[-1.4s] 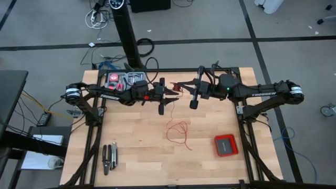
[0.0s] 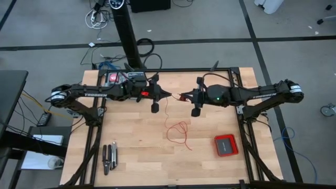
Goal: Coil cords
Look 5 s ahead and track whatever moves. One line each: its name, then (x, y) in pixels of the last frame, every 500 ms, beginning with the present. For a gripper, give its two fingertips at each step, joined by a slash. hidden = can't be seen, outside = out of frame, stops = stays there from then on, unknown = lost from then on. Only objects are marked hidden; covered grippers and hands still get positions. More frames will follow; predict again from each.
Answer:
red spool: (183, 98) (180, 93) (177, 89) (175, 85) (175, 83) (178, 82) (179, 82) (179, 82) (179, 82) (178, 84) (177, 86)
robot's left gripper: (171, 95)/(171, 95) (175, 96)/(175, 96) (176, 93)/(176, 93) (180, 95)/(180, 95) (179, 94)/(180, 96) (179, 94)/(179, 97) (179, 95)/(180, 99) (178, 96)/(179, 99) (178, 98)/(178, 98) (180, 98)/(180, 98) (182, 94)/(182, 94)
robot's right gripper: (182, 94)/(182, 94) (177, 91)/(177, 91) (175, 84)/(175, 84) (174, 82)/(174, 82) (176, 79)/(176, 79) (179, 77)/(179, 77) (180, 78)/(180, 78) (180, 78)/(180, 78) (180, 78)/(180, 78) (178, 80)/(178, 80) (178, 82)/(178, 82)

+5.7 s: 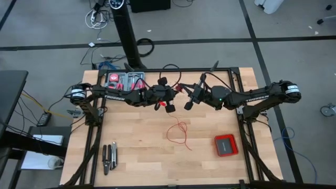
robot's left gripper: (178, 92)/(178, 92) (174, 89)/(175, 90) (169, 82)/(171, 85) (166, 79)/(167, 82) (165, 78)/(166, 82) (164, 77)/(165, 80) (168, 81)/(169, 83) (168, 84)/(169, 87) (175, 95)/(176, 98) (180, 95)/(180, 99) (180, 95)/(180, 97)

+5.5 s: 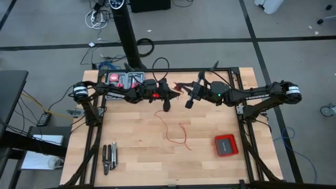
red spool: (178, 88) (177, 90) (178, 92) (180, 91) (181, 90) (177, 86) (176, 83) (174, 80) (176, 78) (177, 78) (183, 79)
robot's left gripper: (180, 95)/(180, 95) (179, 89)/(179, 89) (178, 90)/(178, 90) (173, 87)/(173, 87) (171, 86)/(171, 86) (172, 86)/(172, 86) (173, 85)/(173, 85) (176, 89)/(176, 91) (176, 90)/(177, 93) stops
robot's right gripper: (179, 84)/(179, 84) (177, 87)/(177, 87) (178, 88)/(178, 88) (180, 89)/(180, 89) (181, 87)/(181, 87) (176, 83)/(176, 83) (174, 78)/(174, 78) (174, 76)/(174, 76) (178, 74)/(178, 74) (179, 74)/(180, 74) (186, 75)/(186, 75)

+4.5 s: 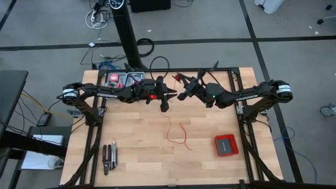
red spool: (177, 78) (183, 79) (182, 81) (182, 81) (182, 81) (182, 81) (182, 81) (182, 82) (180, 85) stops
robot's left gripper: (176, 91)/(177, 94) (177, 92)/(177, 95) (178, 93)/(178, 95) (177, 92)/(177, 94) (177, 94)/(177, 96) (176, 95)/(177, 97) (177, 93)/(177, 95) (181, 96)/(181, 96) (184, 100)/(184, 100) (184, 97)/(184, 97) (184, 97)/(184, 97)
robot's right gripper: (179, 74)/(180, 74) (186, 75)/(186, 75) (184, 78)/(184, 78) (185, 77)/(185, 77) (184, 78)/(184, 77) (184, 78)/(184, 78) (184, 78)/(184, 78) (183, 79)/(183, 79) (181, 81)/(181, 81) stops

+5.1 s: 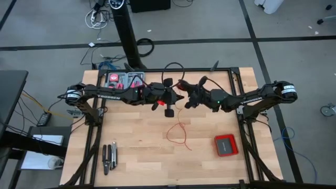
red spool: (181, 86) (183, 83) (185, 80) (186, 80) (186, 81) (186, 84) (186, 87) (183, 92) (180, 96) stops
robot's left gripper: (183, 97)/(183, 97) (185, 101)/(185, 101) (185, 107)/(185, 111) (187, 113)/(187, 117) (182, 113)/(181, 117) (177, 95)/(178, 99) (178, 87)/(178, 91) (174, 91)/(174, 95) (173, 95)/(173, 99) stops
robot's right gripper: (182, 83)/(182, 83) (183, 83)/(183, 83) (187, 78)/(187, 78) (189, 77)/(189, 77) (188, 78)/(188, 78) (192, 80)/(192, 80) (190, 84)/(190, 84) (186, 90)/(186, 90) (182, 93)/(182, 93) stops

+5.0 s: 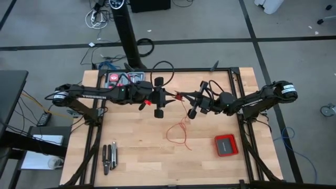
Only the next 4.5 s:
red spool: (178, 97) (178, 97) (174, 91) (171, 76) (169, 71) (168, 74) (168, 79) (172, 85) (175, 86) (179, 97)
thin red wire: (180, 125) (180, 125) (179, 124) (178, 120) (178, 118) (178, 120) (178, 120) (178, 122) (179, 123) (179, 125)
robot's left gripper: (175, 95)/(175, 99) (176, 98)/(176, 98) (172, 95)/(172, 95) (168, 85)/(168, 85) (163, 60)/(163, 60) (157, 82)/(157, 82) (165, 84)/(165, 84) (169, 89)/(169, 89) (173, 90)/(173, 90) (175, 97)/(175, 97)
robot's right gripper: (181, 94)/(181, 94) (179, 96)/(180, 94) (186, 92)/(189, 87) (187, 100)/(188, 96) (189, 90)/(190, 86) (189, 88)/(191, 84) (187, 102)/(187, 98) (188, 110)/(187, 107) (188, 112)/(187, 106) (187, 108)/(187, 107)

